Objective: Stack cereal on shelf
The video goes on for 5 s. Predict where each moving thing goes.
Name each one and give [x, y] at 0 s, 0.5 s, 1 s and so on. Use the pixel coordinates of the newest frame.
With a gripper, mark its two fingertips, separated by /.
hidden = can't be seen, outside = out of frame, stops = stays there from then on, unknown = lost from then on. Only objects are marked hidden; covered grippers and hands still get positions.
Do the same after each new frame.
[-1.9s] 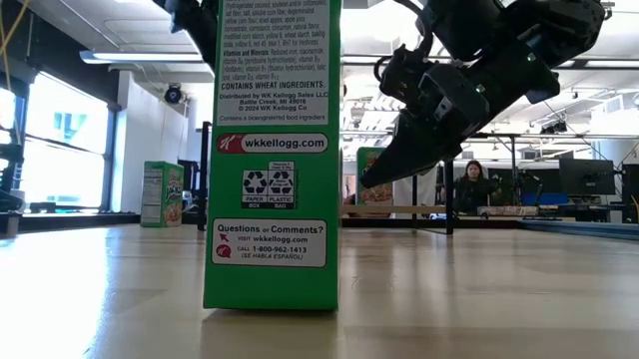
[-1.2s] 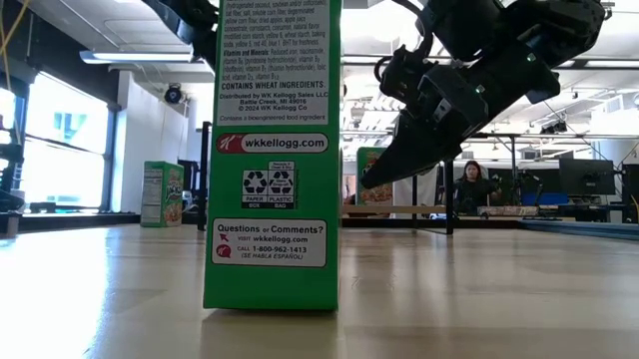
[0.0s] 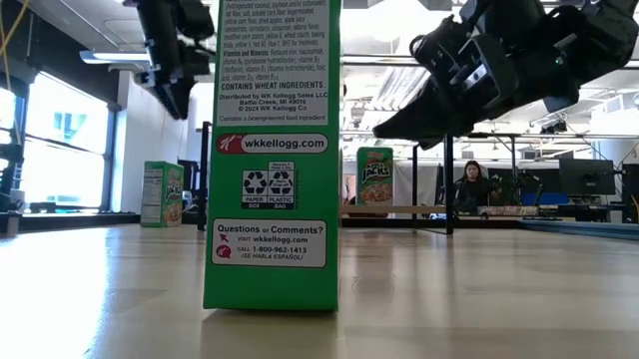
green Apple Jacks cereal box: [162, 194] [162, 194] [161, 194] [163, 194] [169, 123] [204, 31] hidden [332, 150] [337, 183] hidden hidden
robot's left gripper: [177, 117]/[184, 117] [154, 148]/[170, 149] [152, 166]/[170, 167] [160, 166]/[171, 166] [157, 105]/[166, 104] outside [258, 21]/[257, 8] [320, 116]/[318, 111] [332, 144]/[326, 144] [321, 97]/[316, 88] [271, 44]/[265, 27]
robot's right gripper: [377, 133]/[377, 133] [380, 134]/[380, 134] [380, 134]/[380, 134] [380, 134]/[380, 134] [380, 134]/[380, 134] [380, 130]/[379, 131] [404, 66]/[404, 66] [419, 71]/[418, 71] [414, 75]/[414, 75] [404, 82]/[404, 92] [344, 80]/[344, 94]

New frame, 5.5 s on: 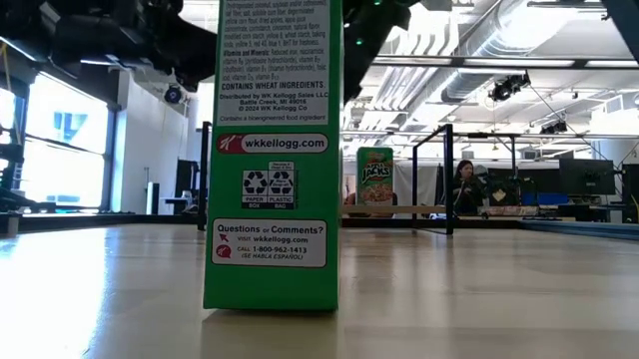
green Apple Jacks cereal box: hidden hidden hidden hidden [366, 131] [372, 145] [378, 159] [384, 174] [384, 174] [378, 174] [376, 174]
robot's left gripper: [242, 54]/[234, 39] [242, 58]/[235, 44] [242, 60]/[236, 47] [242, 65]/[235, 52] [241, 66]/[235, 53] [242, 64]/[235, 52] [242, 65]/[235, 52] [241, 64]/[235, 52] [242, 64]/[235, 51] [242, 63]/[235, 50] [233, 66]/[227, 57]
robot's right gripper: [308, 131]/[307, 137] [310, 154]/[308, 157] [315, 158]/[314, 164] [321, 133]/[319, 140] [367, 104]/[365, 110] [379, 144]/[378, 146] [378, 145]/[378, 146] [389, 124]/[389, 124] [409, 158]/[410, 158] [398, 162]/[399, 162] [403, 119]/[403, 119]

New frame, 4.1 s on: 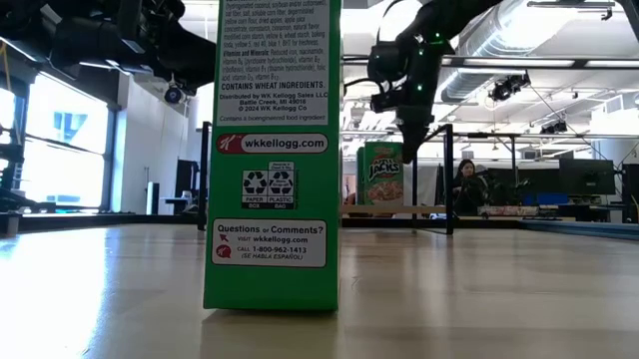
robot's left gripper: [242, 63]/[235, 50] [242, 63]/[235, 50] [234, 75]/[229, 68] [250, 66]/[250, 66] [263, 74]/[263, 74] [264, 74]/[264, 74] [264, 67]/[264, 67] [244, 76]/[244, 76] [242, 75]/[242, 75] [230, 71]/[230, 71] [225, 83]/[225, 83]
robot's right gripper: [406, 162]/[406, 162] [400, 160]/[400, 160] [400, 124]/[400, 124] [416, 111]/[416, 111] outside outside outside outside [382, 70]/[389, 85] [312, 150]/[312, 154] [283, 161]/[285, 163]

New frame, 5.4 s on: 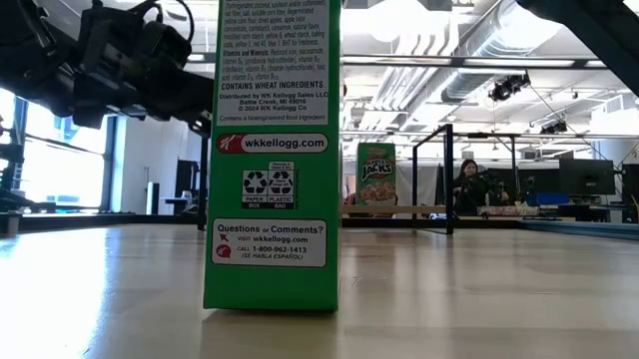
robot's left gripper: [233, 84]/[233, 84] [261, 73]/[258, 69] [266, 98]/[257, 86] [285, 132]/[274, 123] [285, 144]/[274, 141] [281, 143]/[272, 137] [276, 150]/[268, 144] [275, 155]/[268, 152] [279, 125]/[273, 124] [270, 130]/[266, 130] [267, 130]/[262, 132]
robot's right gripper: [276, 102]/[277, 108] [292, 81]/[292, 82] [362, 63]/[362, 63] [373, 60]/[373, 60] [372, 59]/[372, 59] [372, 60]/[372, 60] stops

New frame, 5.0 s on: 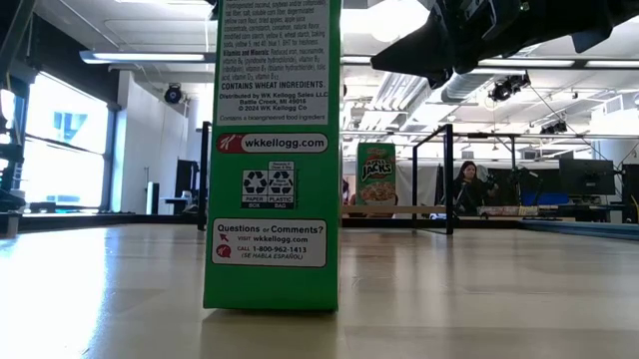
robot's left gripper: [267, 130]/[262, 132] [286, 99]/[283, 96] [294, 125]/[293, 125] [293, 131]/[293, 132] [289, 132]/[288, 133] [296, 147]/[295, 148] [303, 144]/[303, 145] [297, 147]/[296, 149] [292, 148]/[292, 150] [296, 148]/[296, 149] [256, 147]/[256, 148]

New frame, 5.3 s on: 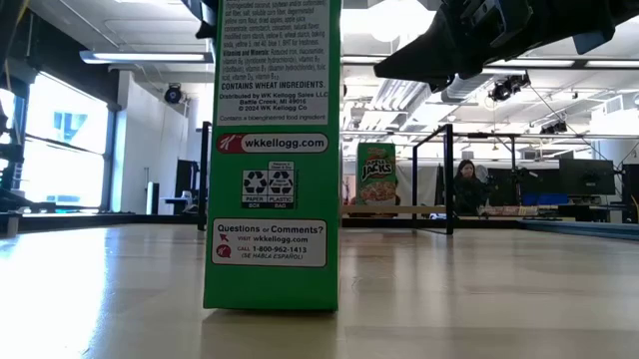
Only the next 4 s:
robot's left gripper: [258, 158]/[258, 159] [256, 154]/[256, 156] [226, 104]/[226, 103] [69, 41]/[60, 25] outside outside outside outside outside
robot's right gripper: [378, 72]/[378, 72] [379, 75]/[379, 75] [388, 80]/[388, 80] [392, 65]/[392, 65] [394, 74]/[394, 74] [397, 71]/[397, 71] stops

